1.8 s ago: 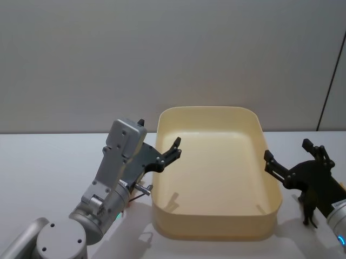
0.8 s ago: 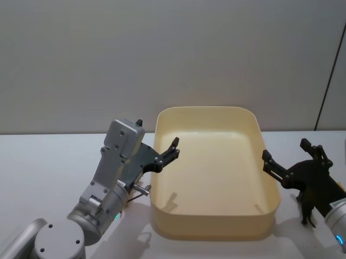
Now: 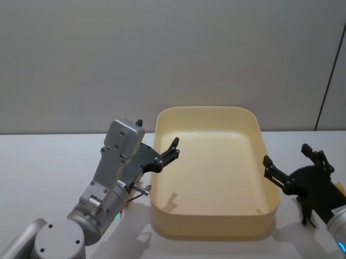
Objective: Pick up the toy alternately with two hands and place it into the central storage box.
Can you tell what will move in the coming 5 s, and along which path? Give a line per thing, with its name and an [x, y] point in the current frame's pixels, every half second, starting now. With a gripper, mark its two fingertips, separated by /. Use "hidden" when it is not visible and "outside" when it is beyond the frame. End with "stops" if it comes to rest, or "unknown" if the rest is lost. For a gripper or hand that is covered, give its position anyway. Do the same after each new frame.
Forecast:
yellow toy cow: [341, 206] [341, 206] [341, 206] [341, 206] [341, 205] [340, 205] [339, 204] [338, 203] [339, 177] [325, 146] [299, 148]
robot's right gripper: [267, 164]/[303, 152] [293, 187]/[331, 174] [334, 212]/outside outside [345, 213]/outside [331, 212]/outside [326, 212]/outside [332, 211]/[344, 209] [334, 189]/outside [318, 151]/[331, 149] [275, 141]/[286, 137]

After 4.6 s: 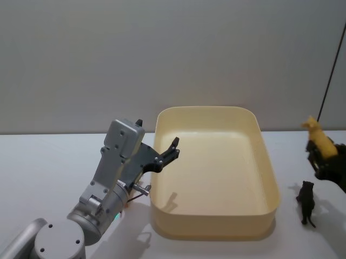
yellow toy cow: [322, 140] [293, 149] [264, 159] [236, 168] stops
robot's right gripper: [310, 147]/[323, 144] [261, 140]/[272, 136] [223, 143]/[245, 131] [249, 144]/[278, 131] [292, 159]/[325, 148] [314, 184]/outside [314, 201]/outside [304, 206]/[337, 198] [291, 205]/[324, 196] [287, 202]/[314, 195] [293, 199]/[305, 196]

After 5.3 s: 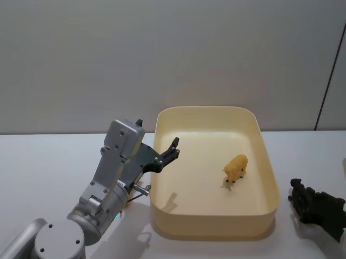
yellow toy cow: [236, 168] [236, 168] [236, 168] [234, 169] [239, 184] [243, 194] stops
black toy panther: [301, 198] [281, 179] [262, 159] [232, 172] [208, 204] [201, 207] stops
robot's left gripper: [138, 122]/[173, 139] [138, 122]/[173, 139] [138, 122]/[173, 139] [138, 122]/[173, 139] [138, 122]/[173, 139] [138, 122]/[173, 139] [125, 132]/[161, 147] [107, 160]/[143, 172] [98, 177]/[132, 189] [102, 178]/[134, 190] [103, 175]/[133, 187]
robot's right gripper: [295, 198]/[306, 195] [296, 177]/[307, 173] [273, 150]/[283, 145] [232, 142]/[245, 134] [215, 144]/[240, 128] [243, 148]/[272, 131] [256, 151]/[286, 134] [260, 152]/[290, 136] stops

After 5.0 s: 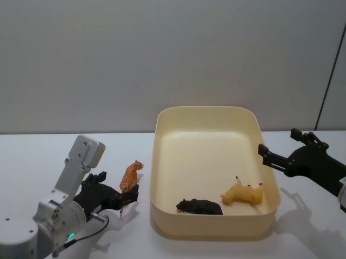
orange toy tiger: [130, 181] [130, 181] [128, 176] [124, 169] [121, 162] [115, 129] [135, 112] [165, 120] [197, 134] [210, 179] [210, 179]
robot's left gripper: [103, 175]/[133, 187] [107, 173]/[136, 185] [113, 173]/[138, 183] [120, 175]/[133, 180] [112, 160]/[121, 164] [106, 128]/[116, 131] [126, 110]/[136, 113] [157, 114]/[166, 118] [189, 123]/[199, 130] [204, 124]/[223, 143] [207, 124]/[230, 147]

